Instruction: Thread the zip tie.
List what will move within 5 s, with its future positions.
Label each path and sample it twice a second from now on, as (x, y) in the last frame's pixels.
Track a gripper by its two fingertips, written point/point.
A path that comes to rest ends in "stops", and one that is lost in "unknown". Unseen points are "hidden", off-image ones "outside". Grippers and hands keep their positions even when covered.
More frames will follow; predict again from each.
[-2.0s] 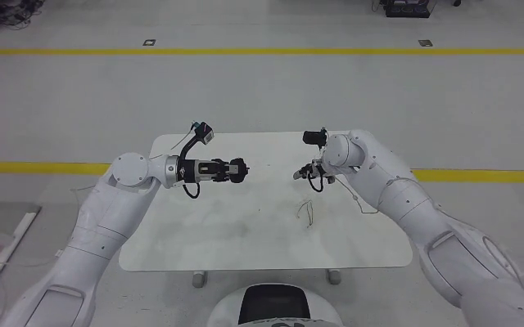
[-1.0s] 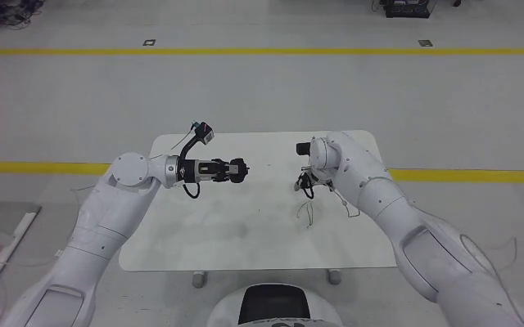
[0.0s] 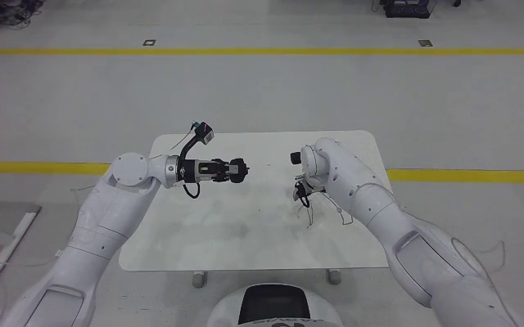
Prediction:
robot's right gripper: (292, 199)/(331, 191) (289, 207)/(328, 198) (288, 207)/(326, 199) (288, 209)/(327, 200) (286, 211)/(325, 202) (293, 215)/(322, 208) (300, 216)/(317, 211) (293, 212)/(311, 207) (300, 209)/(316, 205) (303, 210)/(319, 206) (306, 211)/(318, 208)

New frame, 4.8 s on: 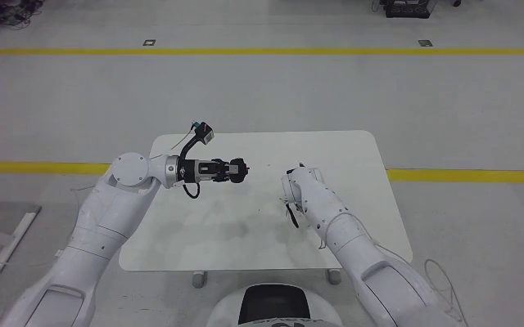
black zip tie: hidden hidden hidden hidden hidden hidden hidden hidden (318, 200) (316, 193) (305, 183)
robot's right gripper: (305, 211)/(319, 208) (307, 212)/(321, 209) (306, 210)/(318, 208) (305, 209)/(316, 206) (305, 210)/(315, 208) (307, 206)/(308, 206) (306, 200)/(306, 200) (316, 194)/(316, 194) (316, 191)/(317, 191) (316, 184)/(317, 184) (302, 180)/(302, 180)

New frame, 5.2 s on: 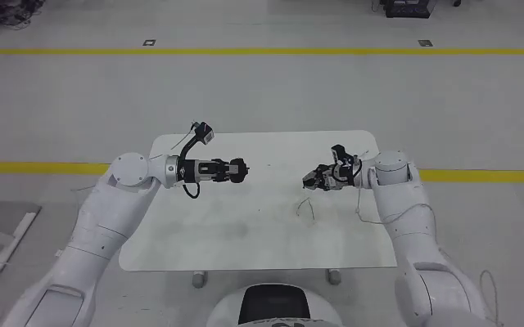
black zip tie: (305, 182) (305, 162) (301, 144) (298, 139) (295, 134) (291, 130) (290, 129) (287, 128) (283, 129) (280, 130) (278, 132)
small black zip tie head: (247, 168) (247, 168) (247, 168) (252, 160) (257, 151) (261, 144) (262, 141) (261, 138) (260, 135) (258, 133) (257, 131)
robot's left gripper: (247, 170)/(247, 170) (247, 170)/(247, 170) (247, 170)/(247, 170) (249, 170)/(249, 169) (255, 164)/(255, 164) (261, 144)/(261, 144) (261, 141)/(261, 141) (262, 139)/(262, 139) (263, 135)/(263, 135) (255, 134)/(255, 134) (258, 134)/(258, 134)
robot's right gripper: (302, 179)/(302, 180) (304, 160)/(304, 160) (299, 143)/(299, 143) (299, 143)/(299, 143) (295, 137)/(295, 137) (283, 129)/(283, 129) (284, 129)/(284, 129) (280, 128)/(280, 128) (275, 128)/(275, 129) (276, 126)/(276, 126) (270, 130)/(270, 130)

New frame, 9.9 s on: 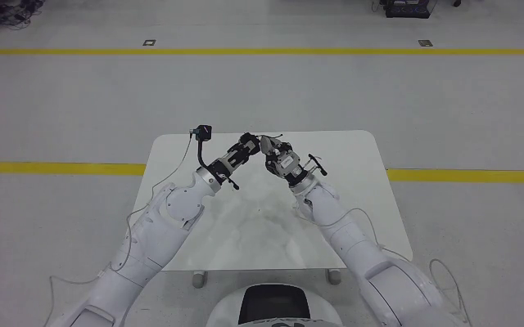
black zip tie: (269, 137) (269, 136) (268, 136) (268, 136) (267, 136) (264, 137) (263, 136) (264, 136) (262, 135) (262, 132) (261, 129)
robot's right gripper: (263, 135)/(263, 136) (262, 135)/(262, 135) (260, 136)/(260, 136) (263, 135)/(262, 135) (262, 135)/(261, 135) (259, 136)/(259, 136) (267, 130)/(256, 140) (296, 126)/(261, 158) (303, 126)/(268, 158) (310, 136)/(274, 170) (316, 137)/(277, 168)

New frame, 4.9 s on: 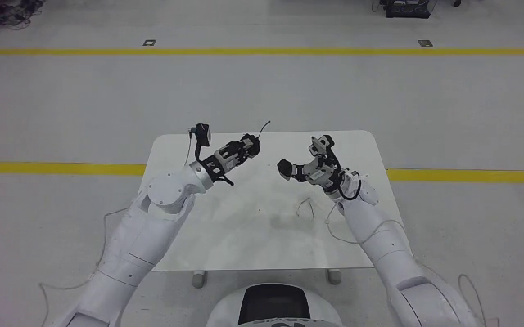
black zip tie: (262, 129) (258, 126) (256, 124) (259, 124) (261, 123) (264, 123) (264, 124) (267, 128) (272, 132) (273, 133) (275, 135)
small black zip tie head: (258, 137) (263, 140) (265, 138) (268, 138) (271, 138) (274, 138) (277, 141) (278, 143) (282, 146) (283, 148) (285, 150)
robot's left gripper: (257, 140)/(257, 139) (262, 142)/(262, 141) (265, 140)/(265, 139) (267, 142)/(266, 142) (269, 141)/(269, 141) (273, 140)/(273, 140) (275, 142)/(275, 142) (277, 145)/(277, 145) (281, 148)/(281, 148) stops
robot's right gripper: (316, 137)/(277, 168) (331, 132)/(286, 165) (331, 132)/(285, 165) (328, 131)/(283, 164) (327, 130)/(280, 163) (327, 130)/(276, 164) (324, 131)/(278, 159) (301, 139)/(282, 152) (293, 144)/(280, 153) (289, 148)/(283, 152) (290, 147)/(282, 154)

